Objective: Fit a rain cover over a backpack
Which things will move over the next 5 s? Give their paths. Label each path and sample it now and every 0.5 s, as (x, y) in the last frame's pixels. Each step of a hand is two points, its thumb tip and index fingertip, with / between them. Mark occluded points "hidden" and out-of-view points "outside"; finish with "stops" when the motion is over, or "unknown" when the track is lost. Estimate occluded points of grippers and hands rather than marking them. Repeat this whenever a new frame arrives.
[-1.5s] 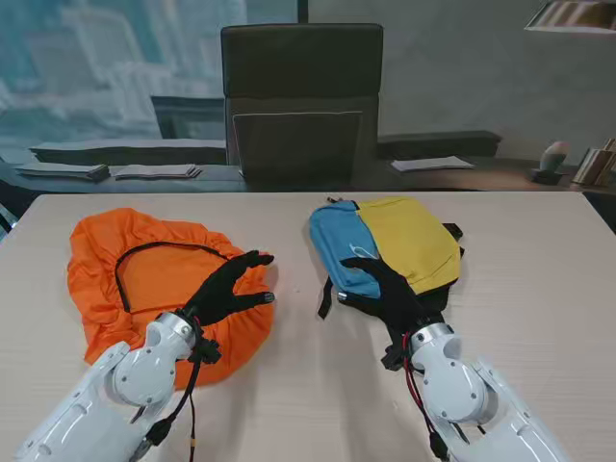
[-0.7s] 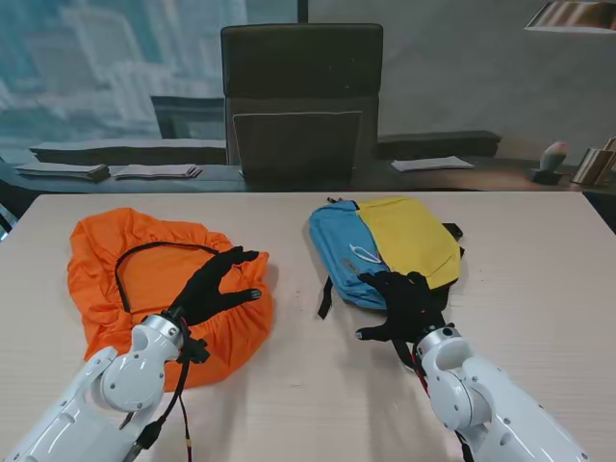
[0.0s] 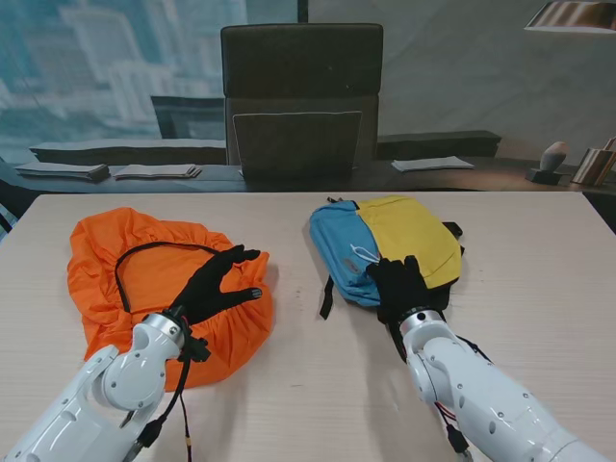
blue and yellow backpack: (386, 254) (379, 261) (372, 268) (366, 274) (356, 278) (358, 276) (354, 275) (354, 263) (362, 225) (366, 208) (357, 200)
orange rain cover: (166, 297) (166, 297) (166, 297) (166, 297) (166, 297) (166, 297) (166, 297) (166, 297) (166, 297) (186, 301) (220, 306)
left hand: (260, 293)/(259, 253) (277, 291)/(279, 241) (294, 289)/(299, 229) (312, 288)/(321, 242) (306, 263)/(306, 238) (306, 258)/(304, 235) (310, 261)/(307, 234) (310, 274)/(303, 234) (268, 308)/(263, 279) (276, 327)/(276, 307) (274, 326)/(276, 310)
right hand: (379, 312)/(368, 269) (373, 304)/(362, 263) (367, 296)/(357, 257) (360, 293)/(349, 249) (355, 290)/(351, 226) (388, 313)/(388, 242) (375, 293)/(372, 247) (382, 274)/(381, 232) (398, 240)/(403, 200) (406, 218)/(417, 177) (399, 206)/(419, 170)

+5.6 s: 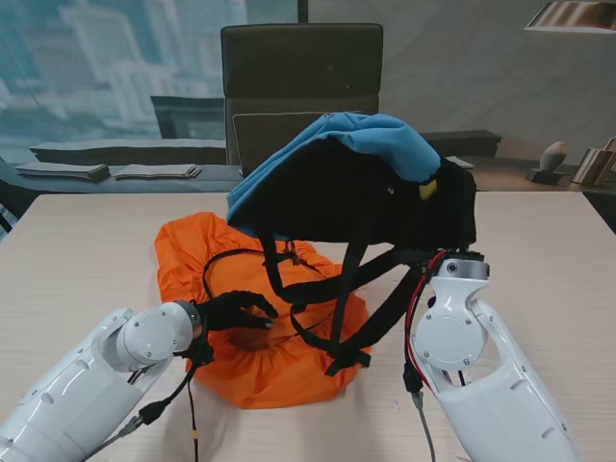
blue and yellow backpack: (346, 191) (348, 200) (354, 210) (338, 233) (329, 262) (333, 277) (332, 280) (331, 283) (327, 284) (322, 280) (315, 279)
orange rain cover: (258, 311) (292, 316) (296, 315) (296, 315) (295, 313) (295, 309) (289, 305) (285, 301) (287, 299) (289, 294) (291, 294)
left hand: (270, 324)/(276, 315) (307, 320)/(314, 309) (288, 303)/(298, 286) (234, 294)/(244, 269) (220, 301)/(227, 290) (214, 297)/(227, 288) (206, 307)/(218, 298) (202, 313)/(212, 302) (222, 296)/(227, 271) (245, 278)/(252, 228) (270, 285)/(282, 236)
right hand: (391, 192)/(422, 162) (390, 199)/(419, 170) (393, 213)/(415, 182) (374, 241)/(379, 204) (359, 265)/(354, 228) (365, 279)/(358, 244) (365, 284)/(358, 248) (365, 289)/(357, 252) (356, 289)/(350, 253) (340, 277)/(335, 243) (325, 281)/(321, 246)

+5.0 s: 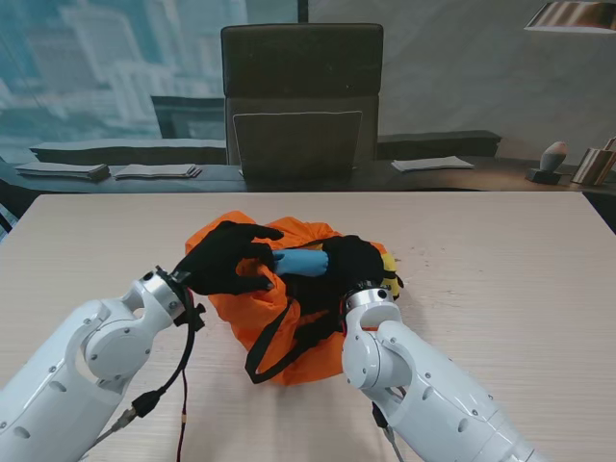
blue and yellow backpack: (315, 279) (314, 278) (298, 269) (287, 262) (287, 262) (300, 275) (294, 286) stops
orange rain cover: (291, 294) (292, 292) (272, 282) (257, 274) (257, 274) (273, 282) (280, 285) stops
left hand: (270, 285)/(282, 236) (269, 274)/(275, 256) (246, 270)/(253, 255) (236, 267)/(243, 253) (245, 275)/(251, 260) (245, 280)/(256, 262) (212, 309)/(237, 268) (223, 323)/(250, 273) (246, 333)/(272, 277) (253, 318)/(267, 280) (259, 304)/(261, 280)
right hand: (325, 281)/(321, 246) (316, 285)/(305, 254) (327, 288)/(324, 245) (337, 287)/(339, 242) (336, 278)/(333, 255) (337, 293)/(331, 278) (313, 309)/(308, 292) (301, 310)/(296, 293) (291, 307)/(286, 292) (275, 308)/(275, 292) (262, 306)/(265, 283)

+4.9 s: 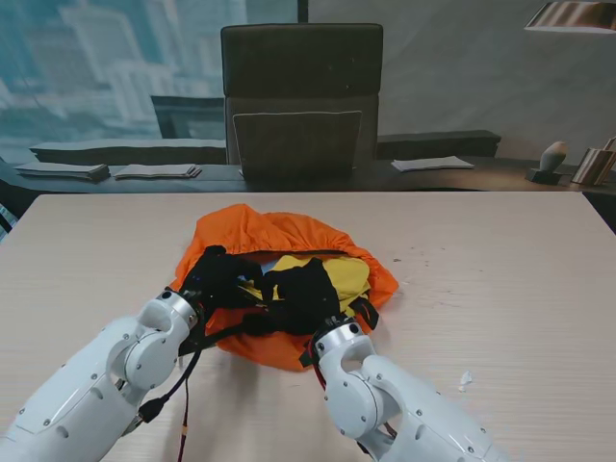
blue and yellow backpack: (295, 288) (290, 285) (286, 282) (284, 280) (283, 275) stops
orange rain cover: (280, 286) (278, 285) (276, 283) (275, 282) (273, 279) (270, 276) (270, 276) (272, 276) stops
left hand: (259, 303)/(262, 281) (252, 297)/(254, 273) (238, 284)/(245, 263) (232, 279)/(242, 260) (232, 278)/(241, 259) (233, 277)/(241, 259) (235, 278)/(243, 260) stops
right hand: (263, 309)/(267, 294) (298, 293)/(301, 266) (365, 277)/(369, 261) (371, 310)/(359, 290) (354, 310)/(348, 284) (337, 310)/(338, 278) (327, 312)/(335, 279) (324, 315)/(337, 282) (330, 313)/(341, 272) (332, 317)/(340, 278) (336, 322)/(342, 282)

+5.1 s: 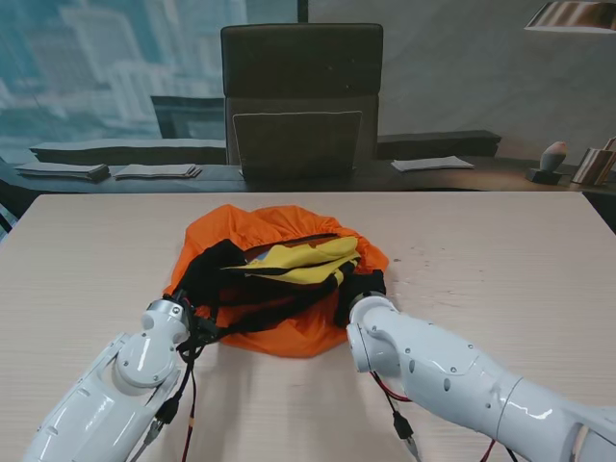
blue and yellow backpack: (286, 273) (286, 275) (284, 281) (279, 283) (272, 283) (268, 281) (275, 280) (270, 279) (267, 274) (270, 279) (270, 279)
left hand: (237, 279)/(245, 261) (237, 279)/(245, 261) (244, 288)/(249, 267) (268, 311)/(274, 273) (294, 326)/(305, 267) (292, 307)/(288, 277) (299, 305)/(290, 280) (279, 307)/(288, 288) (286, 299)/(287, 277) (284, 293)/(285, 269) (264, 320)/(276, 281)
right hand: (337, 322)/(343, 282) (340, 316)/(343, 279) (347, 320)/(342, 282) (346, 321)/(342, 283) (339, 322)/(332, 284) (338, 333)/(317, 292) (346, 343)/(319, 302) (352, 338)/(328, 314) (323, 321)/(307, 299) (316, 309)/(305, 295) (318, 306)/(308, 293)

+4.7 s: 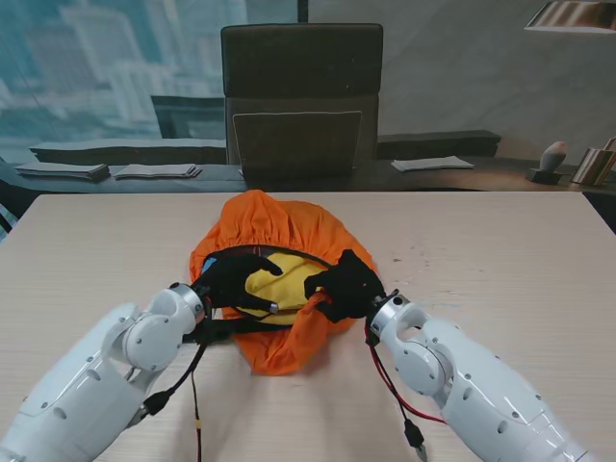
orange rain cover: (279, 278) (279, 277) (280, 274) (278, 284) (278, 288) stops
left hand: (275, 308)/(280, 272) (255, 330)/(274, 288) (255, 308)/(264, 292) (256, 308)/(265, 287) (262, 302)/(265, 277) (265, 298)/(266, 272) stops
right hand: (319, 307)/(308, 295) (317, 305)/(307, 292) (317, 312)/(306, 299) (336, 330)/(314, 314) (349, 326)/(333, 311) (344, 329)/(333, 311) (320, 340)/(313, 322) (310, 345)/(305, 331) (305, 344)/(304, 318) (302, 352)/(303, 322) (304, 359)/(303, 333)

